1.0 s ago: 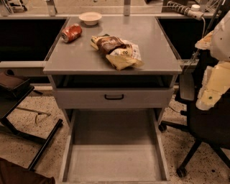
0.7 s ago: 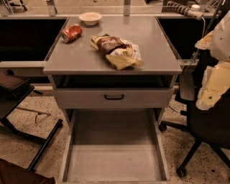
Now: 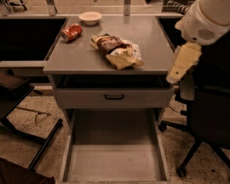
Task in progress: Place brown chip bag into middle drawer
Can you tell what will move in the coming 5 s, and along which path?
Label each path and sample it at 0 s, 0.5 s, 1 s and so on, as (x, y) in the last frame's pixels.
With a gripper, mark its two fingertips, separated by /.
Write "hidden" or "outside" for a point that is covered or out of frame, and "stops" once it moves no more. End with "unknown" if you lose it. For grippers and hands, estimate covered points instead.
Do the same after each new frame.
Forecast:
brown chip bag: (118, 52) (118, 52) (118, 52) (118, 52) (118, 52) (119, 52) (120, 54) (126, 57) (134, 59) (133, 83) (135, 94)
robot gripper: (171, 81)/(170, 73) (155, 75)/(155, 67) (139, 68)/(140, 60) (123, 66)/(126, 56) (108, 74)/(117, 57) (109, 69)/(117, 57) (110, 65)/(113, 59) (120, 58)/(120, 53) (130, 51)/(128, 45) (131, 74)/(128, 67) (134, 84)/(131, 77)

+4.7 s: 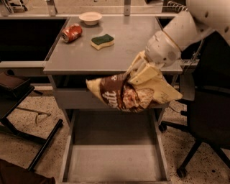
brown chip bag: (133, 91) (136, 95) (132, 110) (124, 129) (116, 148) (113, 146) (110, 144) stops
robot gripper: (131, 82)/(128, 75) (136, 86)/(132, 79) (132, 100)/(128, 93) (123, 119)/(120, 113) (114, 138)/(112, 134) (111, 138)/(109, 133) (109, 137)/(107, 133) (107, 137)/(106, 133) (109, 138)/(108, 134) (109, 141)/(108, 135) (109, 141)/(108, 134)

